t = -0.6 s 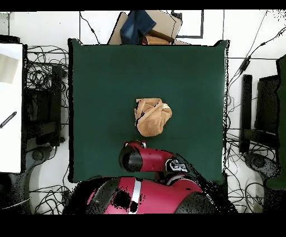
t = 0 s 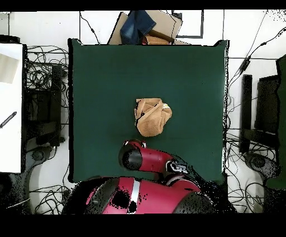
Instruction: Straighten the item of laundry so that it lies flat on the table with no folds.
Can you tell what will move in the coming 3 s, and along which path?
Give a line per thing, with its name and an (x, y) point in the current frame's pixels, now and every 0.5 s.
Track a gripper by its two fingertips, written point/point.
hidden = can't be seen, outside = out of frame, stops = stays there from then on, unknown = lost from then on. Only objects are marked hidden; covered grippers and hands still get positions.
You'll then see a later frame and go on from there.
gripper: (133, 141)/(140, 141) (129, 134)/(137, 135) (131, 131)/(139, 131) (136, 124)/(145, 125) (144, 118)/(152, 120) (143, 118)/(152, 119) (148, 119)/(148, 119)

